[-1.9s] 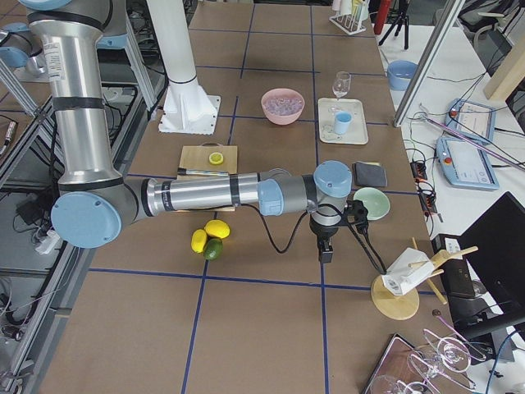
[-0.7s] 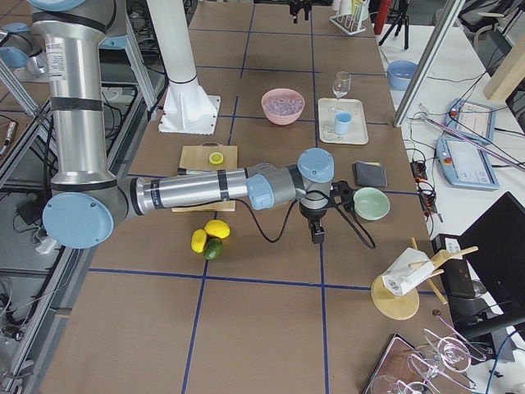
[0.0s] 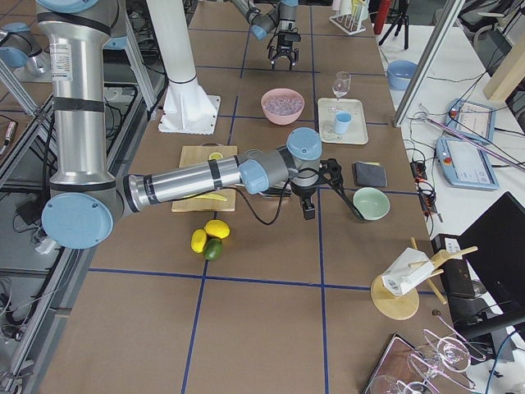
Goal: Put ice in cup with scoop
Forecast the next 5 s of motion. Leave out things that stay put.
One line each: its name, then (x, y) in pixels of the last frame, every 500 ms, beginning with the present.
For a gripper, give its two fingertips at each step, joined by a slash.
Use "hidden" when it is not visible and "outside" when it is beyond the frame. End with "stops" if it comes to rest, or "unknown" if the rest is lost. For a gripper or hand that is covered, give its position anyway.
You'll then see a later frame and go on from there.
metal scoop: (268, 187) (268, 187) (268, 187) (268, 187) (268, 187) (268, 187) (268, 187) (268, 187) (268, 187) (271, 176) (275, 150)
robot's left gripper: (289, 71)/(273, 70) (283, 87)/(267, 85) (283, 91)/(267, 90) (287, 92)/(270, 92) stops
robot's right gripper: (300, 193)/(307, 216) (283, 167)/(286, 190) (267, 151)/(266, 172) (253, 154)/(251, 172) (254, 164)/(250, 182) (251, 170)/(247, 188) (248, 174)/(245, 191) (247, 178)/(245, 193) (248, 184)/(247, 191) (249, 178)/(248, 182) (254, 154)/(254, 159)

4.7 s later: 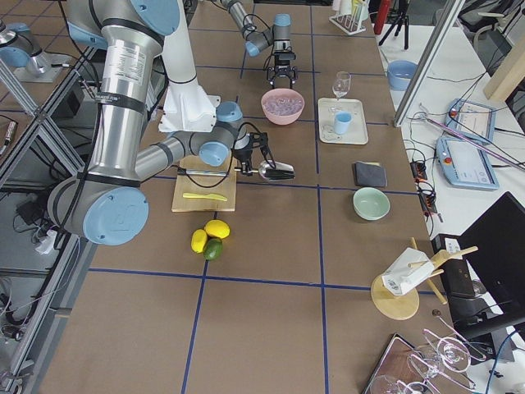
metal scoop: (272, 171) (277, 139) (282, 109) (280, 100) (278, 90) (276, 97) (276, 99) (276, 100) (275, 101) stops
robot's right gripper: (251, 170)/(250, 174) (256, 147)/(257, 151) (265, 114)/(267, 117) (263, 100)/(266, 103) (260, 95)/(262, 98) (259, 101)/(262, 103) (266, 94)/(270, 96) (267, 93)/(271, 94) (263, 96)/(267, 97) (263, 99)/(267, 100) (265, 103)/(269, 104)

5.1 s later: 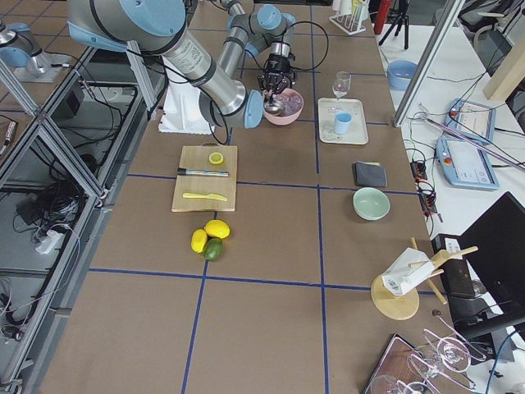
metal scoop: (274, 105) (278, 107) (281, 108) (284, 109) (283, 108) (282, 108) (280, 106) (279, 105) (279, 104) (288, 104) (301, 104)
robot's right gripper: (265, 103)/(270, 104) (267, 106)/(271, 107) (270, 112)/(275, 112) (272, 119)/(277, 120) (271, 120)/(275, 121) (272, 118)/(276, 120) (269, 118)/(273, 119) (266, 117)/(270, 119) (265, 116)/(269, 118) (269, 115)/(273, 117) (282, 114)/(286, 117)

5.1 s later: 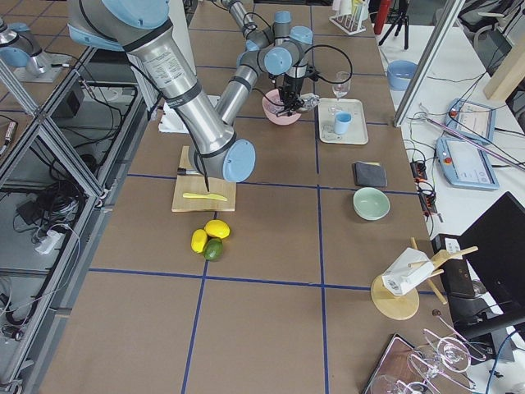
metal scoop: (303, 104) (311, 106) (319, 108) (325, 109) (324, 108) (323, 108) (320, 118) (313, 134) (303, 156) (294, 173) (286, 189)
robot's left gripper: (293, 88)/(276, 89) (293, 88)/(276, 89) (293, 88)/(276, 89) (293, 88)/(276, 89) (293, 88)/(276, 89) (293, 88)/(276, 89) (297, 85)/(280, 87) (304, 77)/(288, 80) (312, 60)/(297, 65) (310, 49)/(295, 54) (313, 40)/(299, 46)
robot's right gripper: (285, 113)/(288, 116) (300, 114)/(302, 117) (306, 113)/(309, 115) (308, 110)/(311, 113) (307, 111)/(310, 113) (309, 107)/(312, 109) (303, 112)/(306, 115) (291, 137)/(292, 140) (276, 160)/(277, 163) (265, 182)/(265, 186) (262, 189)/(262, 194)

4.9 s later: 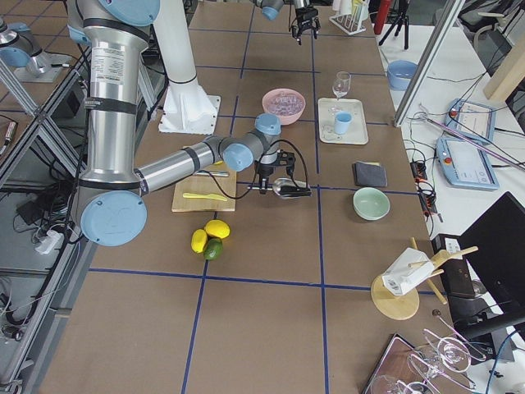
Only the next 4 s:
robot's left gripper: (313, 40)/(299, 46) (313, 39)/(299, 45) (314, 36)/(301, 42) (315, 31)/(302, 37) (318, 7)/(308, 16) outside outside outside outside
robot's right gripper: (263, 189)/(262, 193) (257, 190)/(257, 194) (255, 191)/(254, 195) (256, 183)/(256, 198) (276, 185)/(273, 205) (288, 221)/(288, 245) (286, 230)/(287, 257) (289, 233)/(290, 260) (293, 234)/(292, 261)

